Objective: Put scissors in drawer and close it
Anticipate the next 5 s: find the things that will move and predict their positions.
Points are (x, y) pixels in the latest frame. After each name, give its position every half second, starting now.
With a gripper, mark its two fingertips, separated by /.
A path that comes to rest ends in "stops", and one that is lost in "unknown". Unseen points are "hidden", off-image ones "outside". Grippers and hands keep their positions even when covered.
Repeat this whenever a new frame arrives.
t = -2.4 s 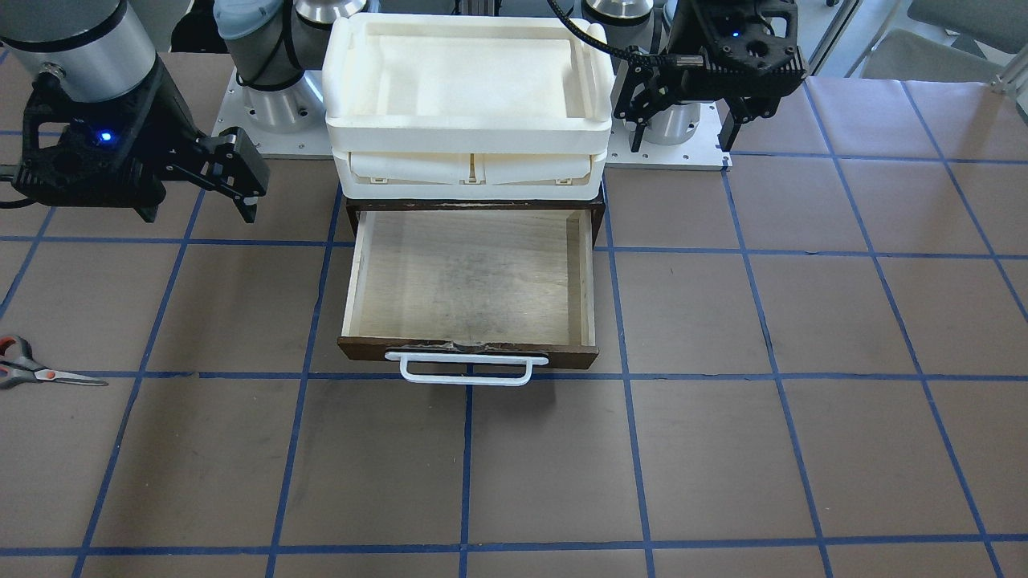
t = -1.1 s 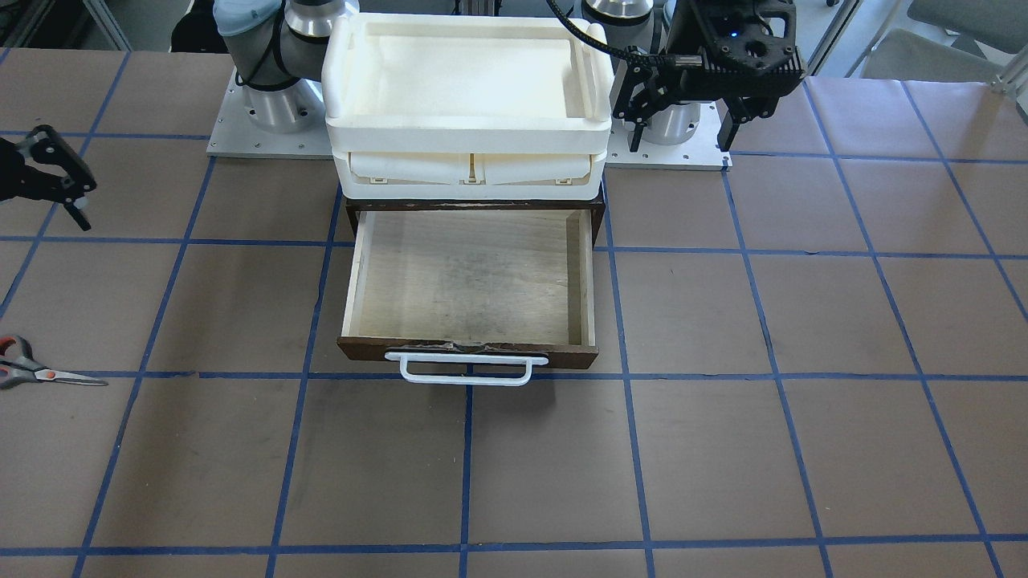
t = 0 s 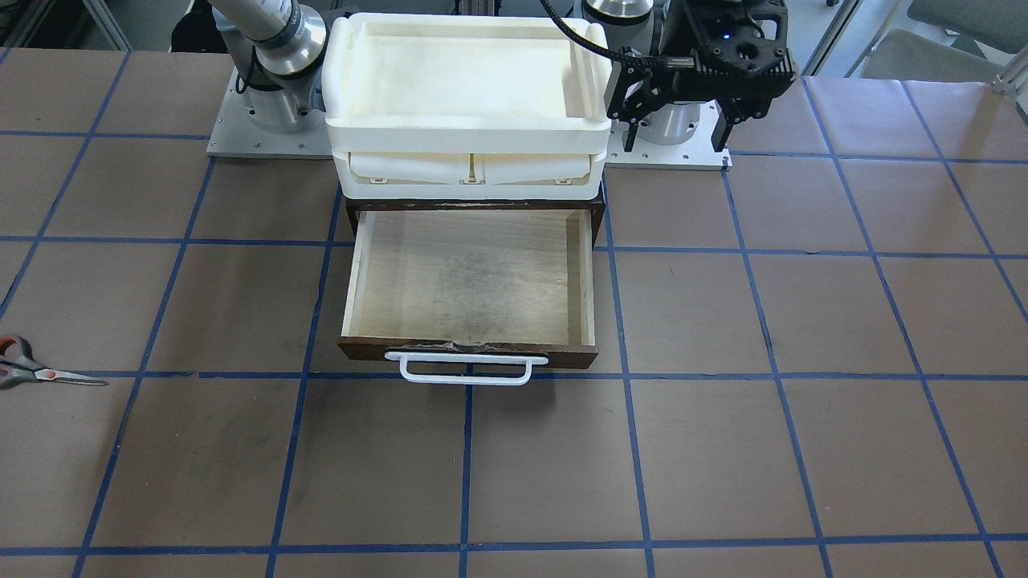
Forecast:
orange and grey scissors: (35, 371) (35, 371) (35, 371) (35, 371) (35, 371) (32, 369) (32, 363) (68, 341) (105, 319) (163, 300) (264, 285)
left gripper: outside outside outside (21, 401)/(39, 363) (19, 392)/(36, 364) (16, 383)/(34, 361) (20, 373)/(38, 354) (58, 352)/(78, 332) (97, 330)/(119, 311) (157, 311)/(179, 293) (259, 297)/(274, 280)

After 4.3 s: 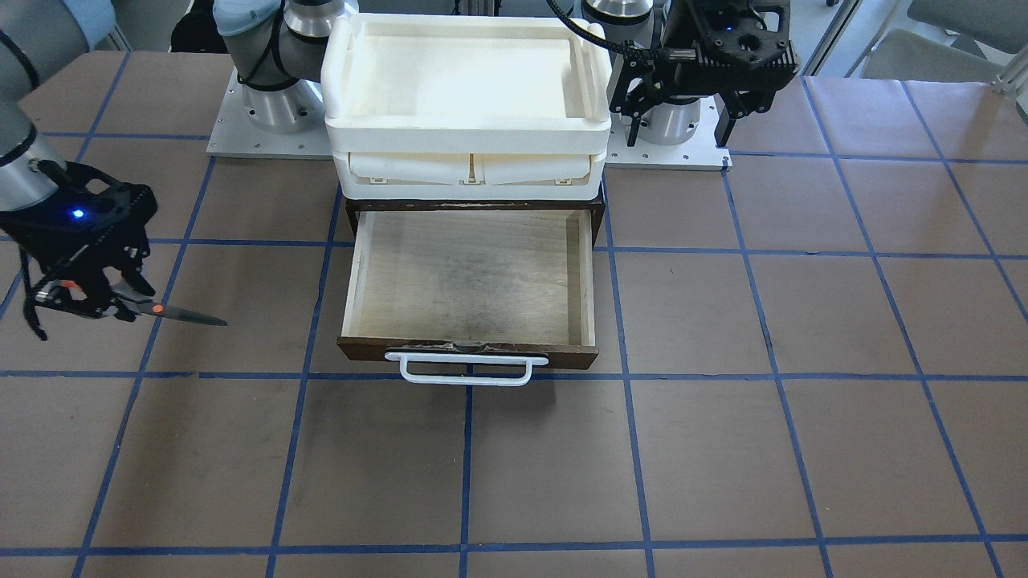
orange and grey scissors: (128, 305) (230, 290) (331, 276) (433, 261) (447, 267) (454, 275) (459, 284) (461, 292) stops
left gripper: (122, 316)/(146, 297) (225, 302)/(242, 284) (327, 288)/(338, 271) (430, 274)/(433, 258) (447, 279)/(449, 262) (458, 285)/(459, 268) (466, 289)/(465, 271) (435, 284)/(441, 262) (322, 269)/(353, 230) (209, 253)/(264, 199) (124, 235)/(202, 182)
right gripper: (631, 146)/(720, 146) (631, 146)/(720, 146) (631, 146)/(720, 146) (631, 146)/(720, 146) (631, 146)/(720, 146) (631, 146)/(720, 146) (631, 146)/(720, 146) (631, 147)/(719, 147) (630, 151)/(718, 151) (629, 155)/(717, 155) (610, 196)/(700, 196)

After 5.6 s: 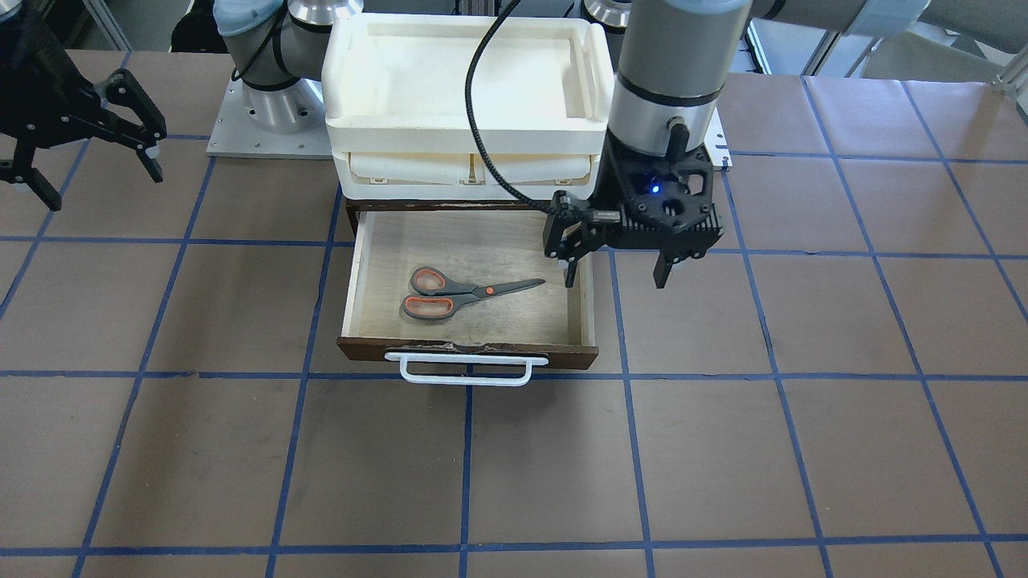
orange and grey scissors: (461, 292) (461, 292) (461, 292) (461, 292) (461, 292) (461, 292) (461, 292) (461, 289) (463, 277) (464, 267) hidden
wooden drawer with white handle: (469, 289) (469, 289) (469, 289) (469, 289) (469, 289) (469, 289) (469, 289) (470, 286) (472, 277) (474, 267) (475, 252)
left gripper: (56, 209)/(159, 180) (66, 204)/(166, 189) (75, 200)/(173, 198) (96, 199)/(193, 204) (129, 201)/(226, 207) (162, 204)/(260, 210) (185, 207)/(282, 213) (192, 209)/(288, 215) (199, 210)/(294, 214) stops
right gripper: (569, 287)/(660, 287) (522, 335)/(616, 334) (475, 383)/(572, 381) (450, 410)/(546, 406) (446, 414)/(539, 410) (442, 418)/(532, 414) (438, 418)/(527, 413) (431, 409)/(521, 405) (422, 395)/(511, 391) (413, 380)/(502, 376) (420, 352)/(507, 347)

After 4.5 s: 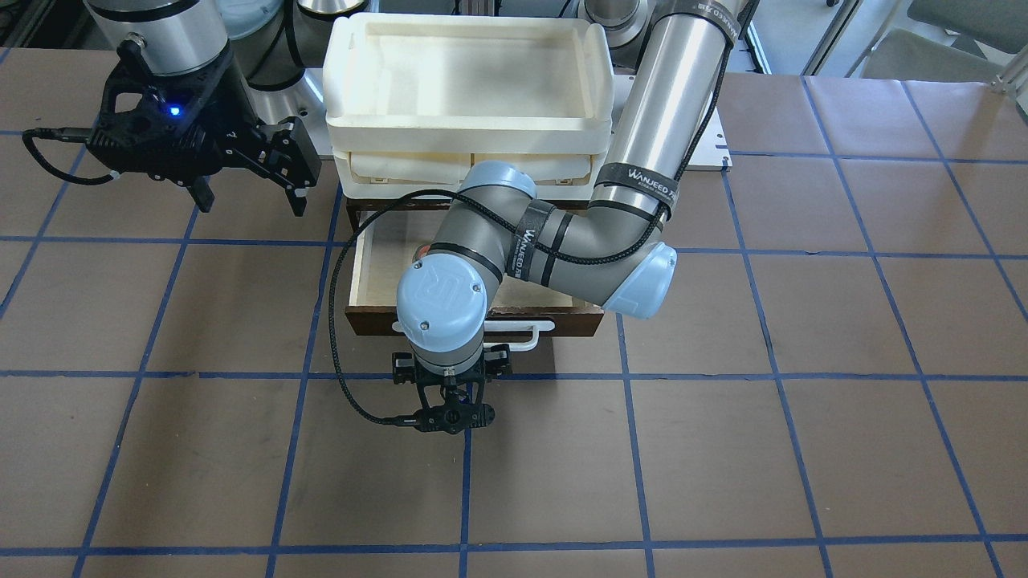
wooden drawer with white handle: (474, 268) (475, 253) (475, 244) (475, 238) stops
right gripper: (413, 382)/(501, 377) (420, 353)/(507, 349) (422, 328)/(508, 322) (422, 304)/(507, 298) (423, 290)/(507, 284) (424, 282)/(509, 275) (425, 275)/(510, 267) (436, 254)/(522, 248) (455, 223)/(543, 221) (473, 193)/(563, 194) (537, 169)/(628, 171)

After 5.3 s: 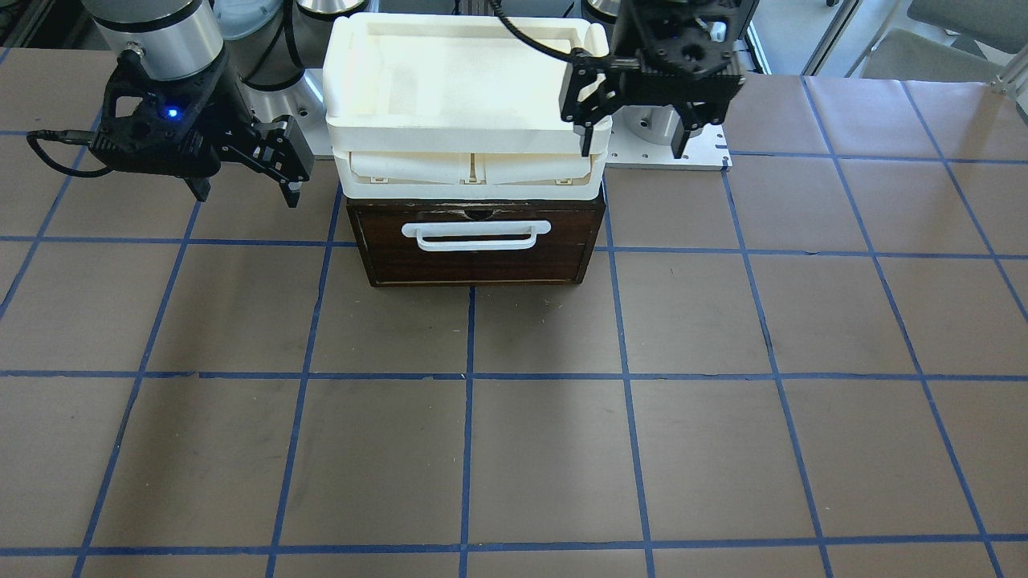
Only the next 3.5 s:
right gripper: (585, 156)/(676, 157) (596, 154)/(686, 154) (608, 152)/(696, 151) (619, 149)/(706, 148) (633, 153)/(721, 155) (648, 157)/(736, 163) (660, 161)/(748, 170) (660, 161)/(748, 170)

